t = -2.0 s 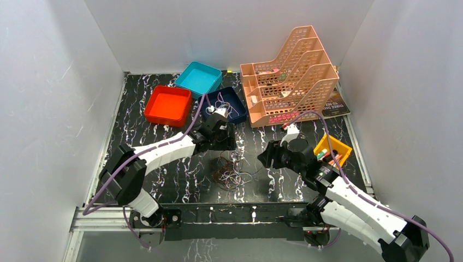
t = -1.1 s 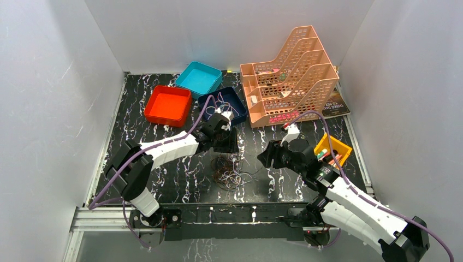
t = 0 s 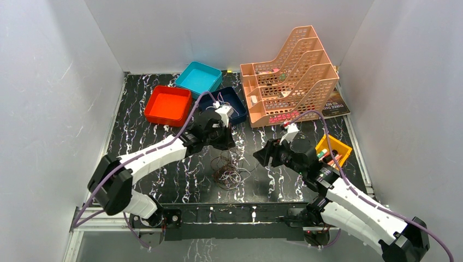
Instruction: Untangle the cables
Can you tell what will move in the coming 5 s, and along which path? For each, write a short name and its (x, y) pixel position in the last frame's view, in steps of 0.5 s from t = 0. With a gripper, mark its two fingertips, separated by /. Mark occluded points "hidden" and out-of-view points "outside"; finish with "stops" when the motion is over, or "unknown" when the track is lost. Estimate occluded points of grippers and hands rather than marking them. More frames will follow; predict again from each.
white cable: (233, 174) (234, 169) (235, 163) (234, 159) (234, 153) (234, 152) stops
robot's left gripper: (235, 145)/(235, 145) (236, 134)/(236, 134) (238, 124)/(239, 124) (238, 117)/(238, 117) (233, 104)/(234, 104) (233, 104)/(234, 104) (235, 105)/(235, 105) (236, 106)/(237, 106) (236, 105)/(236, 105) (233, 89)/(233, 89) (232, 87)/(232, 87)
robot's right gripper: (254, 153)/(265, 150) (244, 145)/(255, 139) (233, 138)/(244, 132) (236, 136)/(240, 135) (243, 147)/(243, 147) (243, 142)/(251, 138) (237, 135)/(245, 129) (227, 134)/(233, 129) (229, 140)/(229, 140) (232, 151)/(232, 151) (242, 144)/(249, 139)

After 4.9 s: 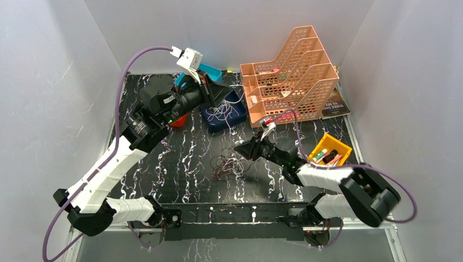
white cable: (234, 148) (234, 148) (234, 148) (234, 148) (233, 145) (232, 136) (231, 125) (229, 116) (228, 118) stops
robot's left gripper: (232, 87)/(233, 87) (231, 87)/(232, 87) (231, 87)/(232, 87) (231, 87)/(232, 88) (234, 82)/(234, 82) (230, 55)/(231, 56) (215, 27)/(216, 27) (206, 16)/(207, 16) (211, 26)/(212, 26) (209, 26)/(210, 27) (206, 33)/(206, 33)
robot's right gripper: (235, 147)/(237, 145) (246, 148)/(254, 140) (249, 143)/(261, 133) (230, 147)/(237, 134) (222, 152)/(226, 144) (222, 158)/(224, 156) (229, 169)/(231, 167) (234, 174)/(237, 171) (240, 165)/(247, 157) (233, 159)/(240, 150) (229, 160)/(233, 156)

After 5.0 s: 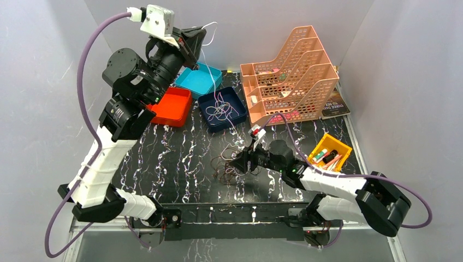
white cable: (227, 119) (228, 123) (228, 127) (232, 133) (232, 135) (232, 137) (232, 139) (231, 141) (231, 144) (231, 142) (231, 128)
robot's left gripper: (205, 28)/(206, 28) (204, 55)/(205, 55) (212, 100)/(213, 101) (219, 107)/(220, 108) (230, 118)/(231, 119) (232, 119)/(233, 120) (232, 119)/(234, 121) (232, 120)/(234, 122) (231, 120)/(234, 123) (232, 121)/(233, 121) (224, 102)/(224, 102)
robot's right gripper: (229, 162)/(236, 155) (234, 151)/(234, 151) (238, 118)/(238, 118) (237, 112)/(237, 112) (236, 121)/(236, 121) (235, 123)/(235, 123) (235, 123)/(235, 123) (234, 124)/(234, 124) (234, 125)/(234, 125) (234, 125)/(234, 125) (248, 136)/(257, 128)

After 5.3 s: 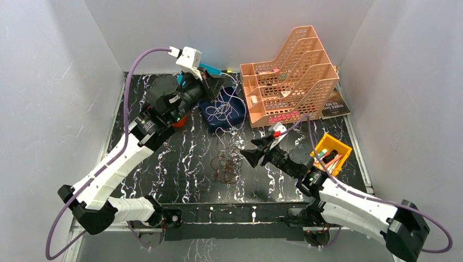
white cable: (231, 123) (231, 116) (232, 104) (233, 90) (235, 82) (234, 80) (234, 81) (227, 87) (220, 94) (221, 97) (225, 99)
robot's left gripper: (225, 77)/(225, 77) (225, 71)/(226, 71) (226, 62)/(227, 63) (223, 39)/(224, 39) (227, 33)/(228, 33) (226, 30)/(227, 31) (225, 31)/(226, 32) (222, 30)/(223, 31) (220, 35)/(221, 36) (193, 55)/(194, 55) (190, 66)/(191, 66)
robot's right gripper: (241, 149)/(251, 140) (228, 152)/(237, 142) (225, 147)/(225, 147) (233, 165)/(233, 165) (238, 160)/(243, 154) (242, 142)/(252, 135) (237, 137)/(245, 130) (231, 133)/(238, 125) (232, 121)/(232, 120) (244, 98)/(244, 98) (252, 88)/(252, 88)

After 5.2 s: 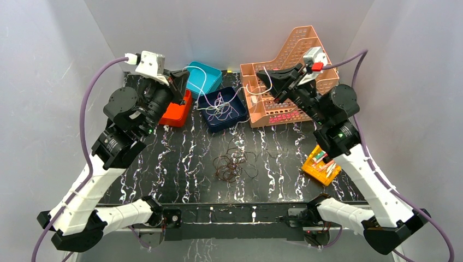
white cable: (227, 100) (230, 98) (230, 96) (225, 99) (222, 101) (221, 104) (220, 106) stops
robot's left gripper: (188, 70)/(189, 70) (189, 74)/(190, 75) (198, 80)/(199, 80) (204, 85)/(205, 85) (203, 85)/(204, 85) (209, 95)/(210, 95) (205, 97)/(213, 96) (184, 92)/(197, 91) (178, 94)/(191, 93) stops
robot's right gripper: (258, 71)/(258, 71) (273, 55)/(273, 55) (258, 63)/(258, 63) (242, 76)/(242, 76) (237, 77)/(237, 77) (230, 87)/(230, 87) (232, 89)/(232, 89) (230, 93)/(230, 93) (225, 103)/(225, 103) (224, 95)/(230, 91) (212, 91)/(218, 88)

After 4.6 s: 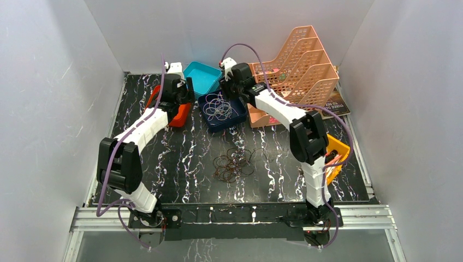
robot's left gripper: (177, 94)/(191, 93) (177, 94)/(190, 93) (177, 94)/(190, 93) (177, 95)/(190, 93) (177, 95)/(190, 93) (176, 95)/(190, 93) (174, 95)/(187, 93) (176, 97)/(189, 95) (188, 81)/(200, 81) (199, 84)/(210, 84) (197, 85)/(208, 84)
robot's right gripper: (224, 95)/(230, 91) (212, 91)/(218, 88) (207, 92)/(211, 90) (209, 100)/(212, 98) (213, 109)/(216, 107) (212, 104)/(217, 100) (214, 90)/(220, 85) (236, 116)/(243, 112) (249, 141)/(256, 138) (254, 152)/(261, 149) (255, 154)/(262, 151)

